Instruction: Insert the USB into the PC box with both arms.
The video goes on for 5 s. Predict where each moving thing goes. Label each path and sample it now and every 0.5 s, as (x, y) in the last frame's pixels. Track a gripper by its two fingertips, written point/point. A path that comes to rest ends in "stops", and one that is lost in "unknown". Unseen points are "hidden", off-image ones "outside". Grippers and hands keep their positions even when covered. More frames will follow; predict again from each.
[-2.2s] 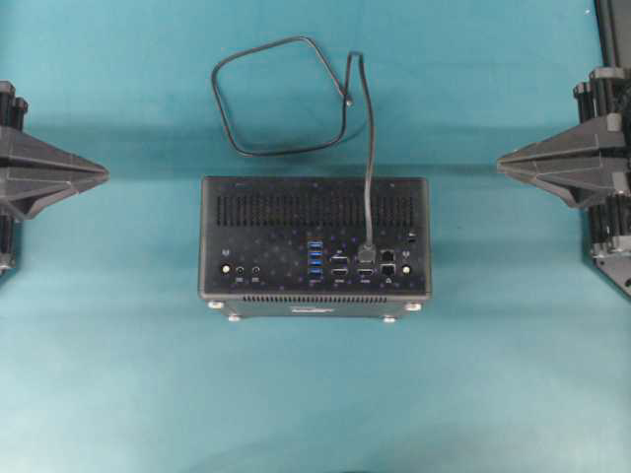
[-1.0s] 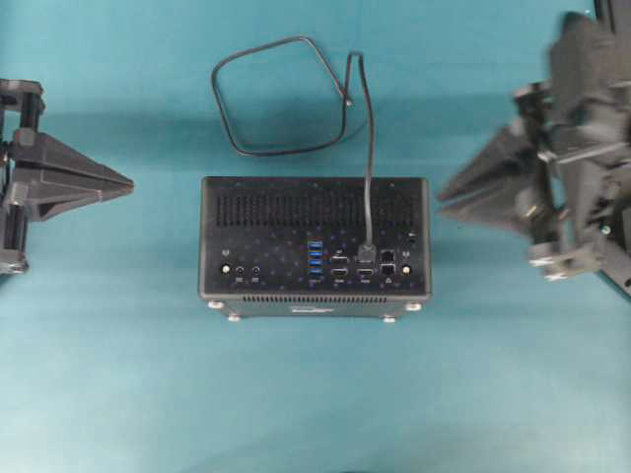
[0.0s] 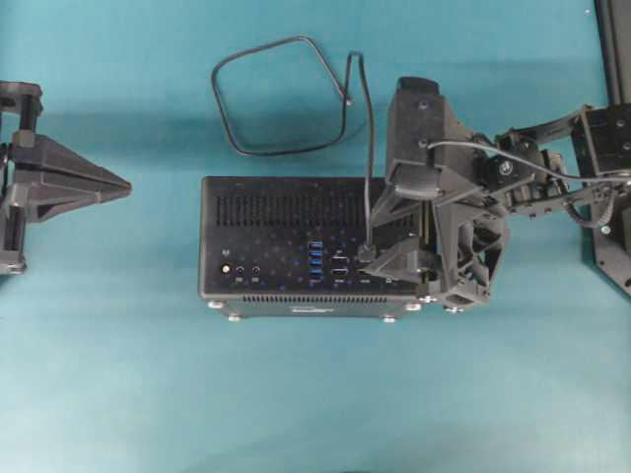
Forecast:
black USB cable: (312, 128) (312, 128) (312, 128) (312, 128) (306, 118) (297, 112) (292, 115) (290, 116) stops
robot's left gripper: (148, 201)/(147, 205) (143, 199)/(142, 203) (139, 199)/(139, 203) (139, 199)/(139, 204) (137, 199)/(136, 203) (133, 198)/(132, 202) (129, 197)/(128, 201) (129, 199)/(129, 203) (126, 199)/(126, 204) stops
robot's right gripper: (381, 292)/(384, 236) (373, 294)/(377, 241) (374, 289)/(377, 247) (375, 275)/(376, 257) (364, 250)/(365, 238) (333, 247)/(334, 234) (327, 250)/(327, 238) (323, 253)/(323, 241) (325, 257)/(325, 245) (326, 265)/(326, 253) (326, 262)/(326, 250)

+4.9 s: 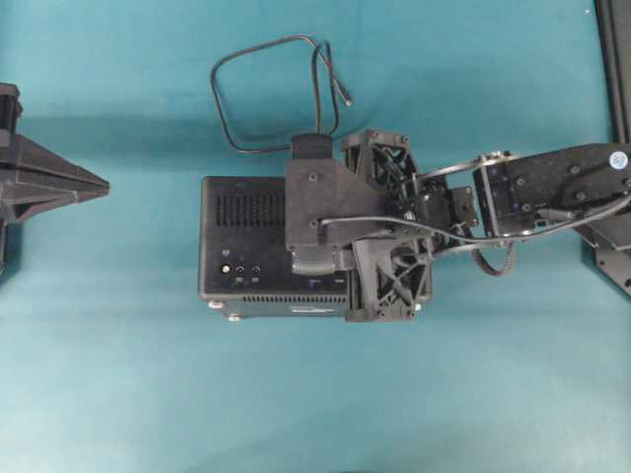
robot's right gripper: (326, 264)/(326, 252) (329, 266)/(329, 254) (328, 270)/(329, 258) (327, 296)/(327, 243) (332, 283)/(332, 225) (329, 265)/(332, 206) (317, 255)/(318, 223) (319, 256)/(319, 248) (323, 255)/(324, 246) (323, 264)/(324, 255) (325, 253)/(326, 245)

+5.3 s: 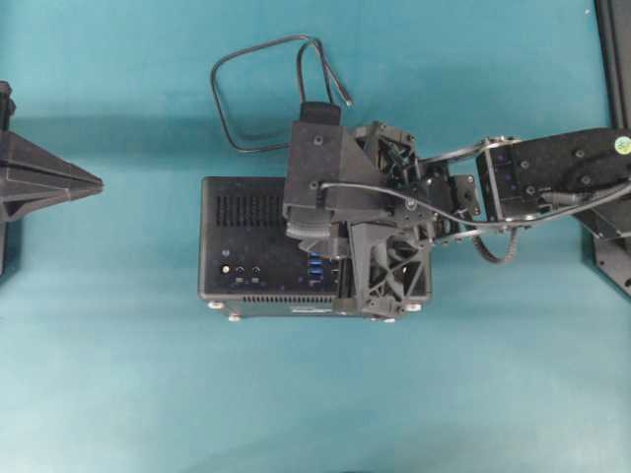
robot's left gripper: (116, 196)/(115, 200) (112, 218)/(111, 222) (112, 217)/(111, 222) (112, 217)/(111, 221) (113, 218)/(112, 222) (114, 218)/(113, 222) (112, 216)/(111, 220) (109, 224)/(109, 228) (109, 225)/(108, 229) (118, 230)/(117, 234) (116, 227)/(115, 231)
robot's right gripper: (326, 263)/(327, 255) (326, 253)/(327, 245) (327, 265)/(328, 257) (327, 263)/(328, 255) (324, 271)/(327, 249) (324, 287)/(330, 238) (335, 283)/(341, 232) (368, 267)/(374, 216) (408, 256)/(412, 203) (434, 254)/(436, 201) (451, 253)/(450, 200)

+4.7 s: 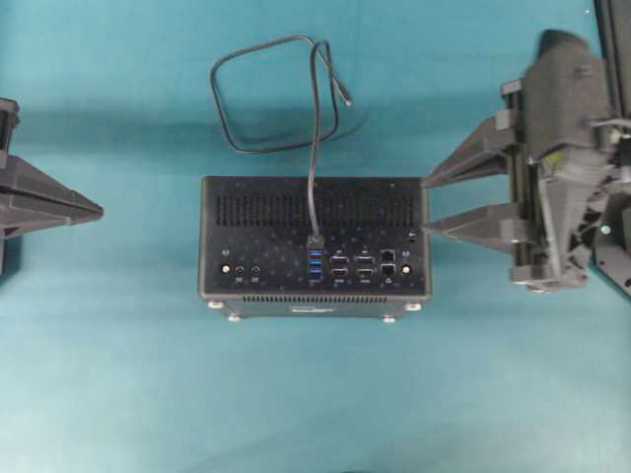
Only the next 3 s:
robot's right gripper: (441, 253)/(441, 200) (454, 253)/(453, 200) stops

